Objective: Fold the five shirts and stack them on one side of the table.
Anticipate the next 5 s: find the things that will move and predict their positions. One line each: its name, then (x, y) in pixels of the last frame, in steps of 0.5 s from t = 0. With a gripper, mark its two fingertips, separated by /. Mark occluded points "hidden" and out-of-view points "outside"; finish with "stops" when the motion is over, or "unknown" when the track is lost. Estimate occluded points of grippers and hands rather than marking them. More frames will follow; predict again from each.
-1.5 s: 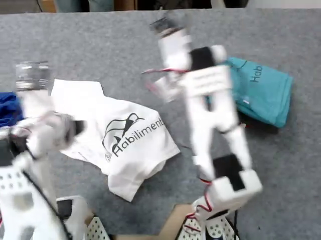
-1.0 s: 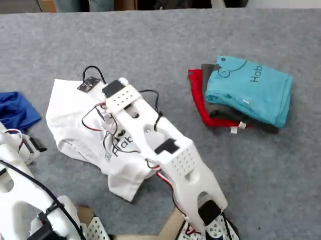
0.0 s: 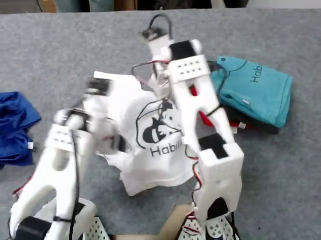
white printed T-shirt: (148, 135) (114, 132) (80, 130) (52, 130) (53, 130) (53, 130) (53, 130) (53, 130) (53, 130) (53, 130) (43, 127)
left gripper: (118, 145)/(104, 142) (77, 142)/(67, 140) (35, 139)/(29, 139) (3, 145)/(0, 146) (23, 125)/(5, 132) (110, 145)/(88, 140) (108, 145)/(90, 142) (107, 140)/(91, 140) (105, 141)/(94, 140) (102, 142)/(97, 141) (54, 116)/(49, 116)
right gripper: (161, 110)/(171, 107) (167, 96)/(176, 93) (173, 81)/(182, 79) (152, 83)/(161, 79) (151, 84)/(160, 80) (187, 65)/(196, 64) (192, 65)/(200, 64) (192, 65)/(200, 64) (192, 65)/(200, 64) (192, 65)/(200, 64) (185, 67)/(194, 64)

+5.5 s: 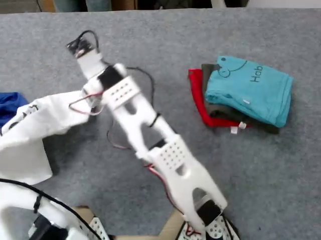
white printed T-shirt: (35, 133) (34, 133) (46, 131) (77, 127) (95, 130) (96, 139) (98, 148) (94, 150) (89, 151) stops
left gripper: outside outside (8, 141)/(3, 143) (33, 129)/(29, 131) (47, 130)/(43, 132) (42, 145)/(38, 146) (37, 160)/(33, 161) (34, 164)/(30, 164) (32, 164)/(27, 165) stops
right gripper: (93, 104)/(102, 97) (86, 109)/(91, 105) (107, 102)/(112, 99) (143, 101)/(148, 99) (166, 113)/(171, 112) (175, 131)/(180, 129) (183, 150)/(188, 147) (170, 152)/(178, 147) (151, 149)/(162, 143) (143, 149)/(159, 143) (149, 158)/(165, 150)

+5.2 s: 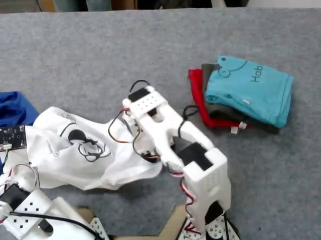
white printed T-shirt: (88, 152) (89, 154) (89, 153) (88, 150) (89, 148) (90, 146) (91, 145) (91, 145) (91, 145) (96, 134) (103, 121)
left gripper: (31, 164)/(26, 166) (31, 164)/(26, 165) (29, 159)/(25, 160) (26, 151)/(22, 152) (28, 149)/(24, 151) (30, 148)/(25, 150) (31, 147)/(27, 149) (31, 147)/(27, 149) (31, 147)/(27, 149) (26, 129)/(22, 131) (20, 108)/(15, 110)
right gripper: (151, 161)/(168, 152) (149, 174)/(165, 164) (154, 177)/(166, 169) (157, 174)/(165, 169) (160, 169)/(167, 164) (162, 164)/(168, 160) (164, 161)/(169, 157) (163, 164)/(168, 160) (162, 167)/(167, 163) (173, 132)/(178, 130) (186, 87)/(191, 87)

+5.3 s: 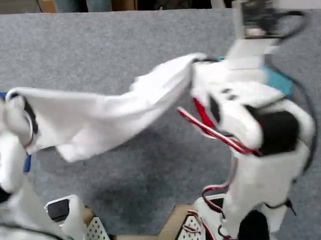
white printed T-shirt: (107, 113) (122, 106) (137, 100) (142, 107) (140, 122) (138, 119) (135, 116) (136, 118) (137, 124) (137, 126) (135, 127)
left gripper: (17, 94)/(12, 97) (26, 92)/(20, 94) (35, 90)/(29, 92) (37, 92)/(31, 94) (35, 98)/(30, 101) (50, 102)/(45, 102) (66, 105)/(61, 104) (79, 132)/(73, 130) (73, 149)/(68, 147) (69, 157)/(62, 154) (45, 154)/(27, 154)
right gripper: (195, 61)/(200, 61) (210, 38)/(216, 38) (226, 15)/(231, 14) (220, 5)/(226, 4) (200, 4)/(206, 2) (191, 26)/(196, 24) (182, 48)/(187, 46) (192, 84)/(197, 82) (211, 126)/(216, 124) (214, 137)/(220, 135) (213, 127)/(223, 123)

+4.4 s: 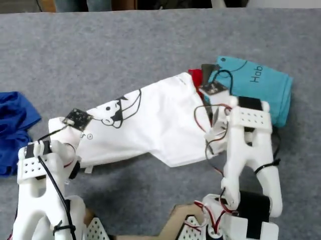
white printed T-shirt: (137, 125) (136, 127) (135, 127) (134, 127) (134, 128) (133, 128) (133, 128) (132, 128) (132, 128) (132, 127) (128, 126)
left gripper: (74, 157)/(69, 154) (49, 155)/(34, 154) (38, 150)/(20, 149) (47, 140)/(37, 134) (54, 133)/(50, 123) (53, 130)/(48, 125) (51, 128)/(46, 127) (50, 128)/(45, 129) stops
right gripper: (214, 140)/(219, 137) (213, 129)/(222, 126) (207, 115)/(218, 112) (192, 98)/(201, 94) (181, 87)/(189, 83) (186, 105)/(191, 99) (191, 122)/(194, 115) (191, 151)/(192, 140) (187, 162)/(188, 151) (186, 154)/(186, 148) (179, 132)/(180, 127)

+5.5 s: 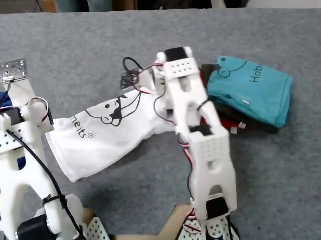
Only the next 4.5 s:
white printed T-shirt: (123, 124) (123, 124) (122, 124) (121, 123) (121, 123) (121, 123) (121, 123) (121, 123) (108, 122) (92, 121)
left gripper: (51, 129)/(46, 130) (51, 129)/(46, 130) (51, 130)/(46, 131) (51, 130)/(46, 131) (51, 130)/(46, 131) (58, 131)/(39, 139) (68, 141)/(45, 144) (69, 146)/(51, 145) (48, 136)/(38, 135) (30, 117)/(25, 118)
right gripper: (171, 106)/(173, 101) (165, 113)/(169, 104) (160, 120)/(165, 107) (156, 114)/(162, 104) (147, 104)/(155, 97) (145, 91)/(153, 85) (147, 62)/(153, 57) (143, 51)/(148, 46) (143, 45)/(148, 40) (171, 35)/(177, 30)

